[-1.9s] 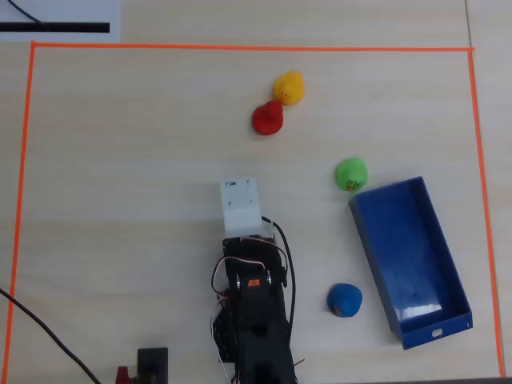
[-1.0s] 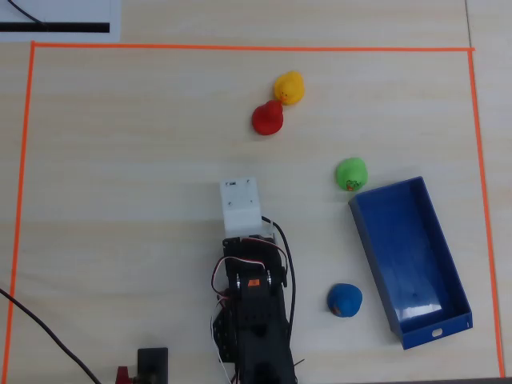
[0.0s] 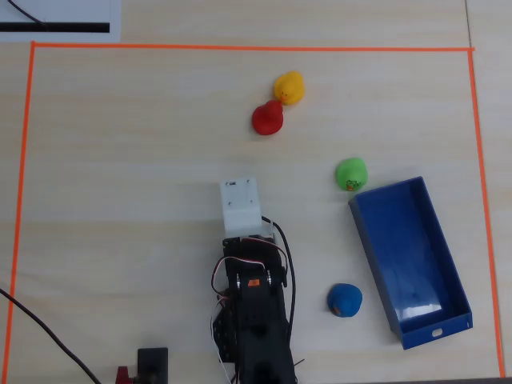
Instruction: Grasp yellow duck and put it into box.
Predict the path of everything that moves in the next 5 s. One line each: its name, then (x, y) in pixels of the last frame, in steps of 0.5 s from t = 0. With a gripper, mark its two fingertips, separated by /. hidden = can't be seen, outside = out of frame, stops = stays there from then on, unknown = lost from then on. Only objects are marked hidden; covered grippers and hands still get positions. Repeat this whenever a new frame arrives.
gripper: (248, 240)/(244, 241) (248, 240)/(244, 241) (248, 239)/(248, 239) (247, 176)/(239, 175) (257, 116)/(248, 112) (269, 104)/(251, 94) (289, 72)/(268, 56) (303, 92)/(280, 74) (307, 98)/(284, 80) (296, 98)/(272, 83) (300, 97)/(292, 92)

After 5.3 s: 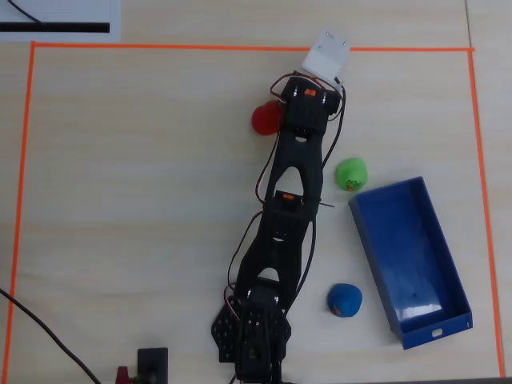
yellow rubber duck: (305, 86) (335, 80) (430, 158) hidden hidden hidden (380, 219) (381, 225) (382, 230) stops
gripper: (305, 100)/(301, 97) (324, 69)/(320, 65) (432, 172)/(430, 166) (386, 246)/(384, 241) (394, 242)/(393, 236) (402, 241)/(397, 223) (403, 238)/(395, 209) (417, 168)/(416, 165) (260, 166)/(260, 166) (242, 228)/(242, 228) (243, 239)/(243, 239)

